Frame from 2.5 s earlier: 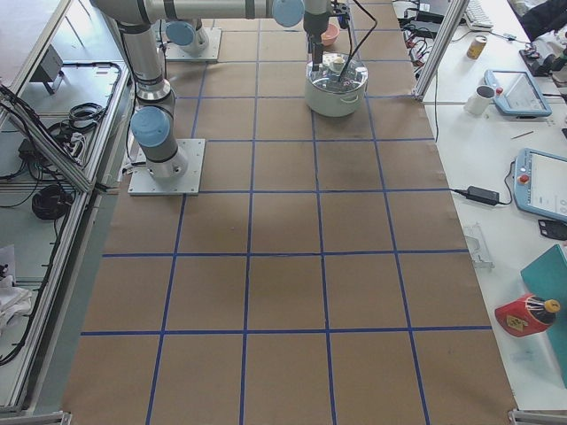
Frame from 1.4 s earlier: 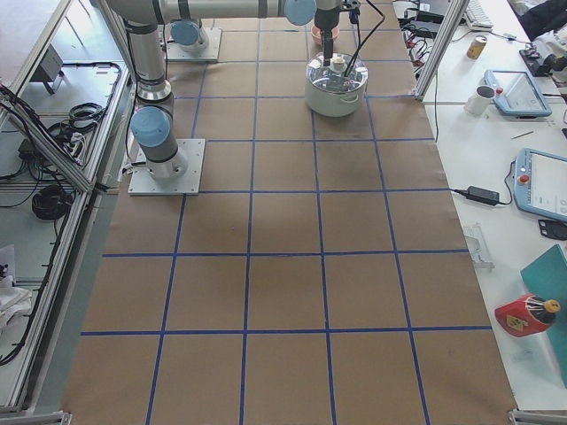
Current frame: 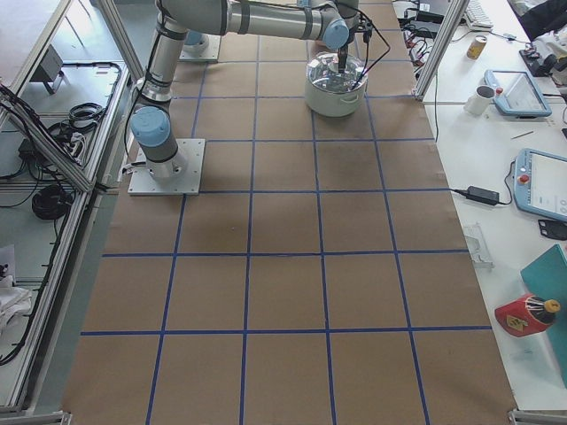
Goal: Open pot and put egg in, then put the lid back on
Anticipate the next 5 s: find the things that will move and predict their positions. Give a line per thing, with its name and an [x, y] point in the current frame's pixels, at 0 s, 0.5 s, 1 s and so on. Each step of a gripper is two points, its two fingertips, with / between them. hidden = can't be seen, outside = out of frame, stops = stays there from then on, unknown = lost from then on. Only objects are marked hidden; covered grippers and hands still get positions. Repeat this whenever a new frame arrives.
glass pot lid: [337, 72] [337, 72] [334, 70] [331, 69] [331, 81] [332, 98] [333, 110] stops
robot's left gripper: [316, 15]/[334, 17] [317, 22]/[334, 24] [315, 31]/[330, 33] [314, 36]/[329, 38] [314, 38]/[329, 40] [314, 40]/[328, 42] [312, 42]/[326, 44] [313, 44]/[324, 45] [316, 43]/[325, 44] [320, 37]/[328, 37] [324, 23]/[333, 23]
robot's right gripper: [343, 58]/[341, 74] [339, 61]/[338, 71] [335, 56]/[334, 65] [331, 54]/[331, 63] [331, 69]/[333, 79] [335, 86]/[338, 96] [332, 98]/[335, 108] stops

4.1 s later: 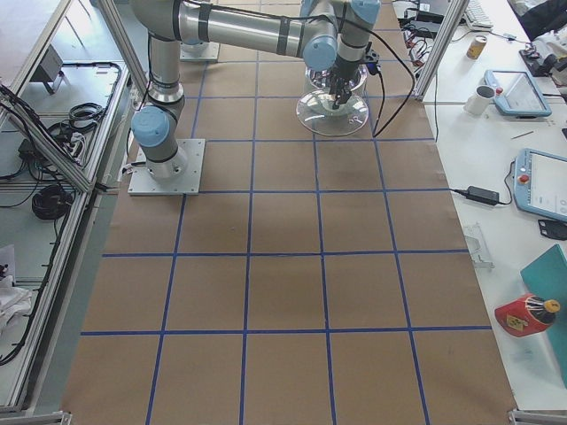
robot's left gripper: [316, 43]/[325, 44] [321, 33]/[330, 34] [326, 20]/[335, 20] [330, 21]/[340, 21] [331, 33]/[341, 33] [331, 58]/[342, 57] [332, 73]/[343, 72] [330, 82]/[340, 81] [329, 85]/[339, 85] [330, 86]/[341, 85] [327, 85]/[345, 83]

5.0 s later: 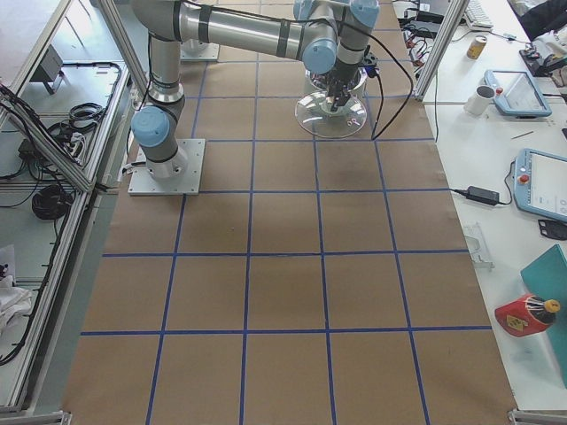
glass pot lid: [330, 113] [332, 115] [333, 106] [333, 89] [334, 74] [336, 71] [338, 68] [339, 66] [337, 68] stops
robot's left gripper: [327, 85]/[345, 83] [330, 79]/[347, 77] [336, 47]/[353, 45] [336, 6]/[353, 7] outside outside outside outside stops
robot's right gripper: [330, 101]/[334, 111] [331, 103]/[335, 113] [331, 102]/[335, 112] [333, 88]/[336, 97] [335, 58]/[336, 68] [340, 49]/[339, 58] [342, 50]/[340, 59] [340, 55]/[339, 65] [338, 58]/[336, 67] stops

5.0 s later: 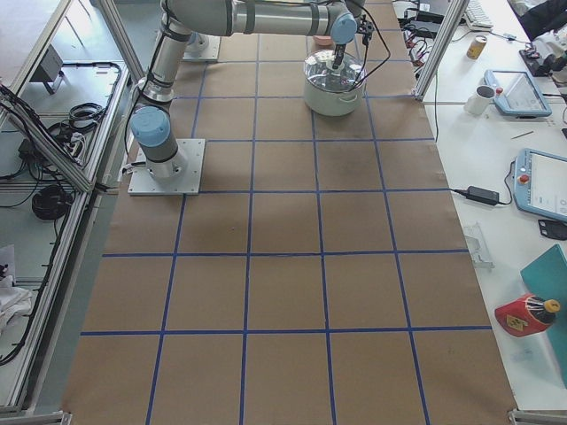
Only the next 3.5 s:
robot's right gripper: [336, 61]/[335, 70] [337, 60]/[336, 69] [337, 61]/[336, 70] [338, 61]/[337, 70] [338, 57]/[337, 73] [333, 50]/[331, 67] [327, 61]/[326, 78] [325, 64]/[325, 82]

